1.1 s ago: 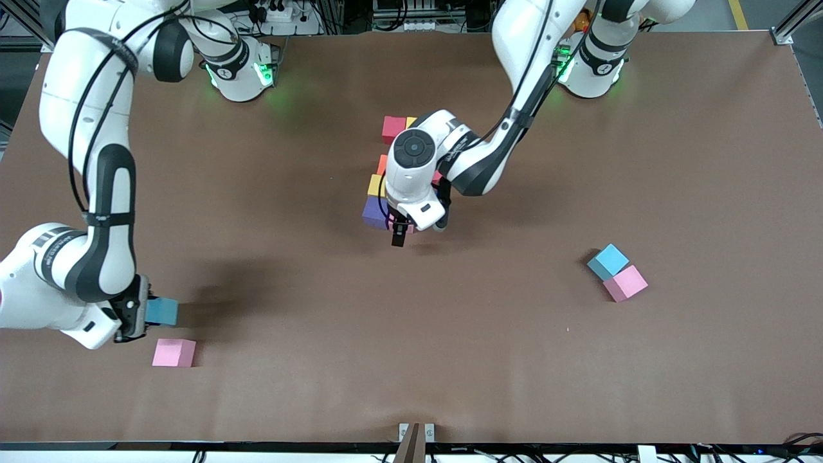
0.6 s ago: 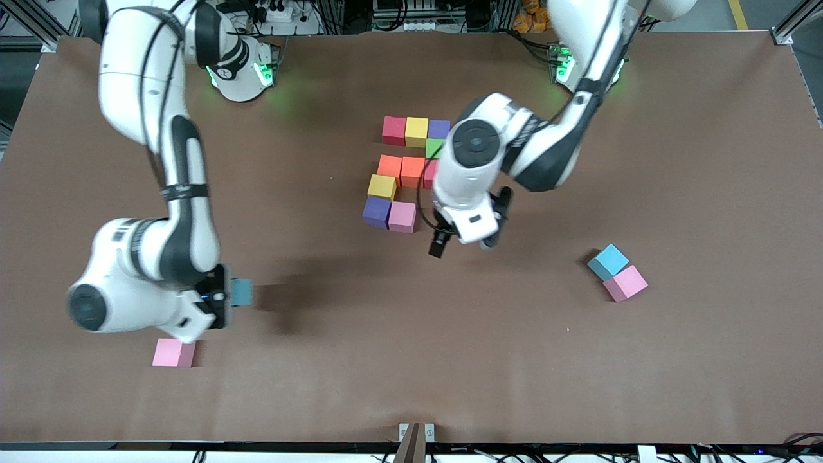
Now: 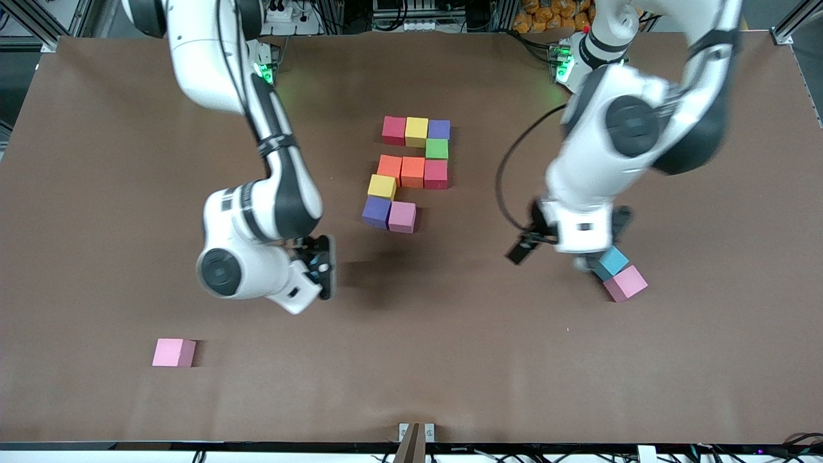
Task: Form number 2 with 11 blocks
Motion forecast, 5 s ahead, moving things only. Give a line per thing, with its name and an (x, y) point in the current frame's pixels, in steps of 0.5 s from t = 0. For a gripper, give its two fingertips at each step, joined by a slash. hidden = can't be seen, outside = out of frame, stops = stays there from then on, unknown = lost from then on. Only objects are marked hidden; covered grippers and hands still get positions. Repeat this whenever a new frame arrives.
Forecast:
robot's left gripper: (518, 258)/(544, 226) (621, 246)/(652, 217) (646, 248)/(680, 220) (639, 247)/(673, 220) (635, 247)/(669, 221) (632, 249)/(666, 222) (632, 249)/(666, 222) (633, 249)/(667, 222) (646, 242)/(681, 215) (674, 196)/(718, 180) (669, 176)/(718, 169)
robot's right gripper: (323, 277)/(322, 254) (388, 254)/(390, 232) (440, 225)/(443, 204) (434, 220)/(437, 201) (429, 225)/(433, 207) (426, 228)/(430, 210) (425, 232)/(429, 210) (424, 222)/(431, 189) (359, 230)/(376, 194) (197, 245)/(233, 216) (126, 226)/(170, 208)

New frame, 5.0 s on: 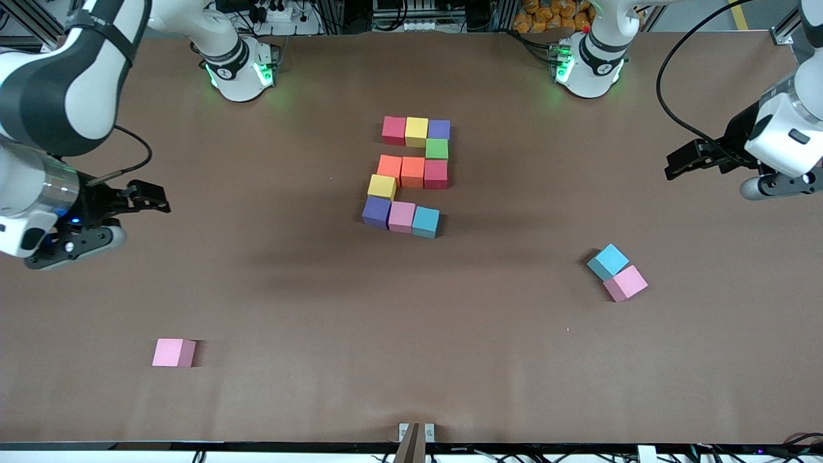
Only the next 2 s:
robot's left gripper: (669, 176)/(718, 169) (675, 158)/(729, 152) (685, 152)/(743, 151) stops
robot's right gripper: (123, 225)/(168, 208) (122, 242)/(166, 228) (90, 219)/(139, 210) (84, 166)/(133, 163) (72, 144)/(124, 143)

